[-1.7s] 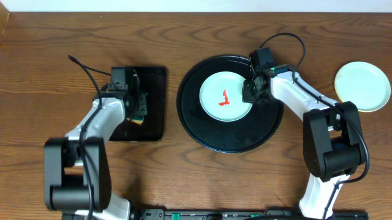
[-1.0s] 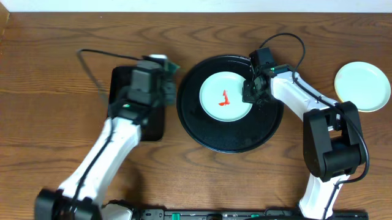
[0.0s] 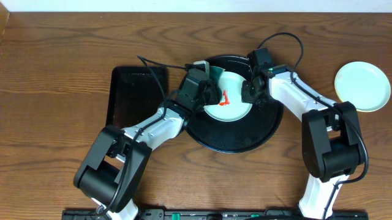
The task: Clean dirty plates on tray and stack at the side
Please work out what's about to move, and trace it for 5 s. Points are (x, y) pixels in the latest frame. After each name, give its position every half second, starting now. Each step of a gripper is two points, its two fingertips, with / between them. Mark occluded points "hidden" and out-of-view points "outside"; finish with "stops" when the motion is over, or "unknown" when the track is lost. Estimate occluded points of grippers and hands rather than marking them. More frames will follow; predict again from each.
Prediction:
green and yellow sponge: (212, 82) (212, 90) (211, 96) (206, 96) (202, 97) (205, 100) (207, 102) (208, 104) (205, 104) (199, 101) (201, 102)
pale green plate: (226, 97) (223, 97) (214, 99) (211, 100) (211, 100) (211, 100) stops
robot's left gripper: (214, 85)/(216, 85) (218, 92)/(220, 92) (216, 96)/(217, 96) (204, 98)/(206, 97) (198, 97)/(200, 97) (202, 101)/(203, 101) (202, 104)/(204, 105) (202, 107)/(203, 108) (202, 106)/(203, 107) (191, 97)/(192, 98) (203, 103)/(204, 104)
robot's right gripper: (251, 98)/(251, 98) (250, 98)/(250, 98) (236, 100)/(236, 100) (236, 100)/(236, 100) (236, 101)/(236, 101) stops

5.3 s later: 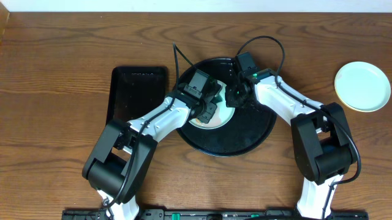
green and yellow sponge: (208, 106) (205, 105) (194, 96) (203, 103) (203, 105) (185, 90) (158, 81) (131, 96) (132, 99) stops
pale green plate: (209, 104) (209, 104) (208, 104) (208, 104) (208, 104) (208, 103) (208, 103) (209, 102) (216, 97) (224, 90) (237, 79)
robot's left gripper: (206, 108)/(208, 109) (207, 109)/(208, 110) (192, 96)/(193, 97) (206, 108)/(207, 109) (198, 103)/(199, 104) (194, 94)/(195, 95) (133, 72)/(136, 72) (127, 96)/(130, 96) (126, 89)/(141, 87) (105, 83)/(130, 81) (104, 88)/(129, 86)
robot's right gripper: (233, 102)/(233, 102) (233, 102)/(233, 102) (233, 102)/(233, 102) (233, 102)/(233, 102) (233, 102)/(233, 102) (233, 103)/(233, 103) (233, 103)/(233, 103) (233, 103)/(233, 103) (233, 103)/(233, 103) (257, 82)/(257, 82) (268, 74)/(268, 74)

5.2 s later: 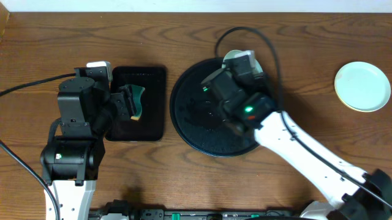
pale green plate: (243, 75) (238, 85) (241, 84) (236, 88) (232, 92) (269, 86) (304, 80) (332, 79) (360, 78) (364, 80) (363, 83)
robot's left gripper: (104, 89)/(129, 87) (104, 89)/(129, 88) (103, 90)/(128, 88) (104, 91)/(128, 89) (104, 92)/(129, 90) (106, 97)/(131, 94) stops
robot's right gripper: (262, 75)/(262, 75) (248, 79)/(248, 79) (249, 78)/(249, 78) (246, 80)/(246, 80) (244, 84)/(244, 84) (264, 86)/(264, 86) (348, 90)/(348, 90) outside outside (381, 95)/(381, 95) (383, 104)/(383, 104)

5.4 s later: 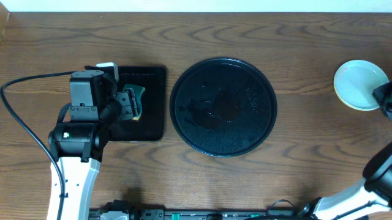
robot's left gripper: (109, 95)/(133, 93) (109, 99)/(133, 97) (112, 108)/(135, 105) (111, 141)/(138, 144) (118, 160)/(149, 165) (119, 161)/(150, 166) (110, 153)/(144, 158) (114, 129)/(146, 134) (120, 123)/(150, 129) stops
robot's right gripper: (381, 94)/(387, 103) (343, 67)/(358, 77) (271, 104)/(305, 104) (283, 136)/(320, 134) (280, 158)/(313, 151) (275, 168)/(305, 163) (278, 182)/(309, 178) stops

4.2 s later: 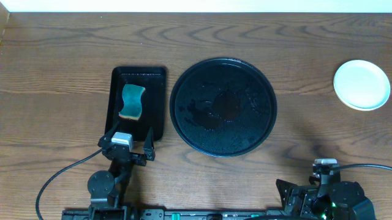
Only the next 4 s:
robot's right gripper: (278, 182)/(308, 178) (278, 182)/(308, 178) (278, 182)/(308, 178) (273, 149)/(305, 141) (262, 149)/(291, 133) stops

